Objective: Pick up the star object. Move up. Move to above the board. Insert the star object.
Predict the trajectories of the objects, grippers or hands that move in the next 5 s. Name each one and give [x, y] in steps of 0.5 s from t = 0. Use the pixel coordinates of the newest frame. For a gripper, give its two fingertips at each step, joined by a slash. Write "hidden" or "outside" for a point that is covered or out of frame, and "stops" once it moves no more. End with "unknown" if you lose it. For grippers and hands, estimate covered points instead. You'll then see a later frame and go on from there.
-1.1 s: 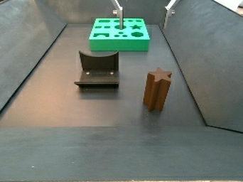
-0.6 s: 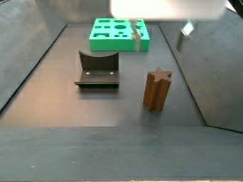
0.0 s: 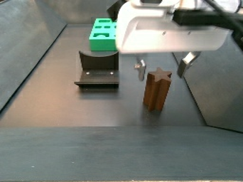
brown star-shaped peg: [157, 90] [157, 90] [157, 88] [157, 87] [158, 79] [163, 63] [171, 43] [178, 20] [179, 5] [170, 2] hidden
gripper: [143, 79]/[176, 77] [143, 94]/[174, 89] [152, 94]/[166, 92] [151, 91]/[165, 89] [152, 83]/[166, 81] [156, 69]/[172, 67] [162, 48]/[181, 47] [171, 17]/[193, 16] outside outside outside

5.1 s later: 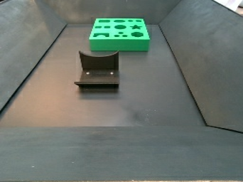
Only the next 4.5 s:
brown star-shaped peg: hidden hidden hidden hidden hidden [139, 2] [138, 6] [137, 12] [137, 16] [137, 21]
gripper: outside outside outside outside outside outside [133, 3]/[143, 3] [132, 12]/[141, 12] [132, 16]/[141, 16] [132, 22]/[141, 22]

